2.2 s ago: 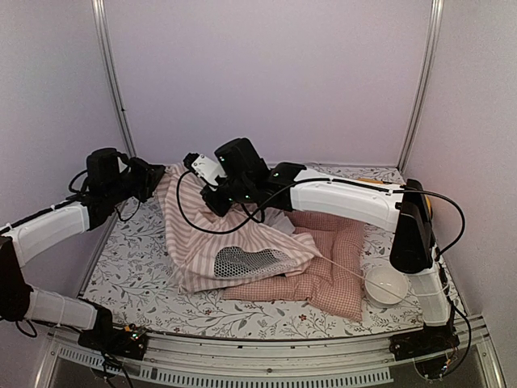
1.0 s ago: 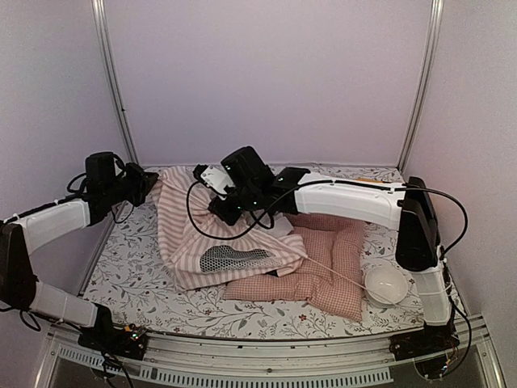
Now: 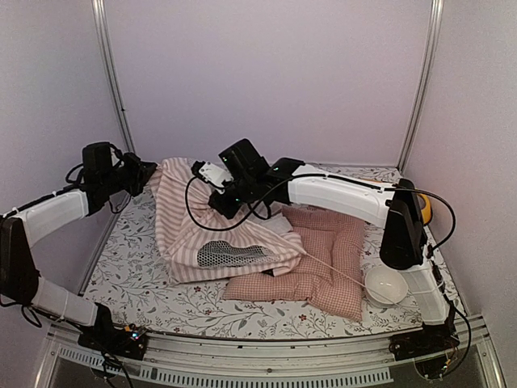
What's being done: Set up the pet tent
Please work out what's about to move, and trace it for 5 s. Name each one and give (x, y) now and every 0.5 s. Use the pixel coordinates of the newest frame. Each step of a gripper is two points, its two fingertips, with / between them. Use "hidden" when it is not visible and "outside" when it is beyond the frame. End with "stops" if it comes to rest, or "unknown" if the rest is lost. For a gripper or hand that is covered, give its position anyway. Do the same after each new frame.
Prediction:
pink striped pet tent: (220, 226) (214, 221) (209, 216) (204, 212) (204, 210) (207, 212) (204, 207) (202, 205) (202, 205) (202, 205) (202, 197)
thin white tent pole: (309, 255) (308, 253) (307, 252) (305, 251) (305, 251) (296, 239) (289, 235) (284, 232) (282, 232) (279, 233) (272, 233)
robot's left gripper: (154, 166)/(154, 165) (143, 160)/(143, 159) (136, 157)/(137, 157) (137, 157)/(137, 156) (138, 155)/(138, 154) (142, 160)/(143, 154) (148, 149)/(153, 135) (196, 177)/(205, 168) (223, 200)/(234, 190) (231, 203)/(238, 197) (245, 205)/(247, 202)
robot's right gripper: (211, 205)/(215, 200) (222, 207)/(224, 205) (233, 217)/(244, 204) (287, 237)/(305, 221) (307, 258)/(316, 251) (294, 241)/(294, 241) (288, 235)/(288, 235) (278, 229)/(279, 229) (274, 230)/(275, 230) (268, 233)/(268, 232) (257, 225)/(257, 225)

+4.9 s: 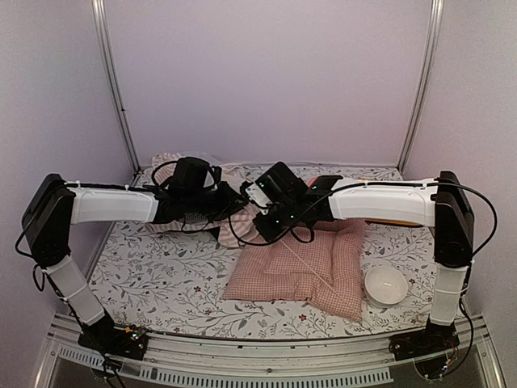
pink striped pet tent: (202, 200) (200, 179) (203, 178) (205, 178) (205, 178) (205, 179) (205, 178) (205, 180) (206, 184) (204, 191) (203, 191)
thin white tent pole: (273, 232) (263, 240) (261, 245) (260, 248) (260, 249) (260, 250) (260, 249) (260, 249) (260, 248) (257, 245) (256, 242)
robot's left gripper: (244, 205)/(247, 202) (240, 205)/(241, 204) (230, 199)/(230, 198) (228, 194)/(229, 193) (228, 194)/(228, 193) (228, 193)/(228, 193) (227, 192)/(227, 192) (226, 190)/(227, 189) (223, 192)/(227, 186) (212, 189)/(220, 179) (197, 224)/(206, 219)
robot's right gripper: (258, 226)/(259, 226) (246, 226)/(257, 217) (269, 258)/(286, 243) (302, 315)/(310, 308) (303, 332)/(308, 327) (309, 334)/(310, 333) (308, 331)/(308, 331) (304, 332)/(306, 330) (304, 328)/(304, 328) (303, 324)/(303, 324) (301, 320)/(301, 320)

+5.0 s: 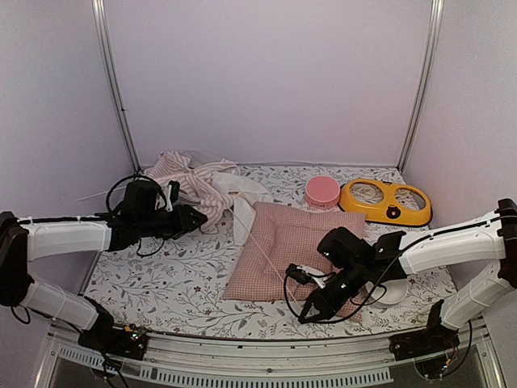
pink striped pet tent: (204, 191) (203, 191) (203, 191) (202, 191) (202, 191) (202, 191) (202, 191) (201, 192) (199, 193) (193, 191) (186, 190)
thin white tent pole: (256, 242) (256, 242) (256, 242) (256, 241) (256, 241) (255, 241) (254, 240) (254, 239) (252, 236) (244, 228) (237, 220)
robot's left gripper: (197, 223)/(206, 218) (198, 231)/(209, 228) (200, 222)/(211, 222) (202, 226)/(212, 227) (205, 225)/(215, 226) (199, 227)/(211, 227) (204, 224)/(215, 221) (209, 222)/(211, 221) (206, 229)/(207, 229) (209, 237)/(209, 237) (210, 241)/(211, 241)
robot's right gripper: (301, 320)/(301, 320) (301, 319)/(302, 319) (302, 318)/(302, 318) (302, 318)/(302, 318) (303, 318)/(303, 318) (302, 318)/(302, 318) (302, 318)/(302, 317) (302, 318)/(302, 317) (296, 311)/(296, 311) (285, 315)/(285, 315) (272, 307)/(272, 307)

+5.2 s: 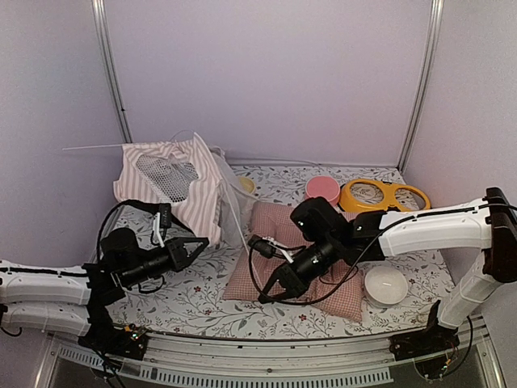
pink striped pet tent: (183, 189) (183, 184) (182, 183) (180, 192) (180, 203) (177, 214) (177, 223) (178, 230) stops
thin white tent pole: (233, 216) (232, 209) (227, 201) (224, 203) (219, 206) (218, 211) (219, 215) (219, 219) stops
robot's left gripper: (208, 242)/(208, 242) (211, 248)/(212, 248) (211, 250)/(211, 250) (213, 265)/(213, 265) (211, 275)/(211, 275) (212, 285)/(213, 285) (216, 294)/(216, 294) (218, 297)/(218, 297) (219, 298)/(219, 298) (212, 295)/(212, 295) (216, 299)/(216, 299)
robot's right gripper: (261, 298)/(261, 298) (246, 280)/(246, 280) (233, 260)/(233, 260) (228, 252)/(229, 252) (222, 248)/(222, 248) (222, 246)/(222, 246) (222, 246)/(222, 246) (220, 246)/(220, 246) (220, 246)/(220, 246) (216, 243)/(217, 243) (215, 247)/(215, 247)

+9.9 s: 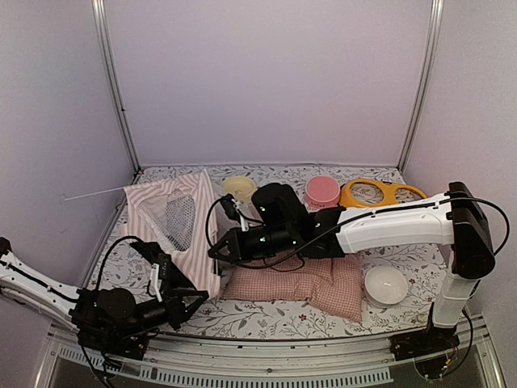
pink striped pet tent: (175, 231) (174, 227) (173, 220) (177, 212) (183, 209) (189, 215) (198, 209) (205, 189) (199, 190) (196, 191) (194, 195)
thin white tent pole: (213, 221) (211, 217) (210, 215) (220, 206) (233, 199) (240, 202) (244, 196) (246, 177) (237, 178) (231, 182) (229, 185)
robot's left gripper: (208, 297)/(208, 297) (207, 290)/(207, 290) (204, 280)/(204, 280) (205, 273)/(205, 273) (211, 286)/(211, 286) (216, 298)/(216, 298) (215, 298)/(220, 300) (202, 266)/(201, 280) (140, 212)/(112, 234) (125, 91)/(142, 83) (134, 126)/(152, 125)
robot's right gripper: (212, 251)/(212, 251) (209, 250)/(209, 250) (208, 250)/(209, 250) (210, 247)/(211, 247) (220, 218)/(240, 217) (240, 202)/(261, 203) (239, 196)/(239, 196) (240, 170)/(240, 170) (221, 173)/(222, 173) (215, 179)/(216, 179) (209, 187)/(210, 187)

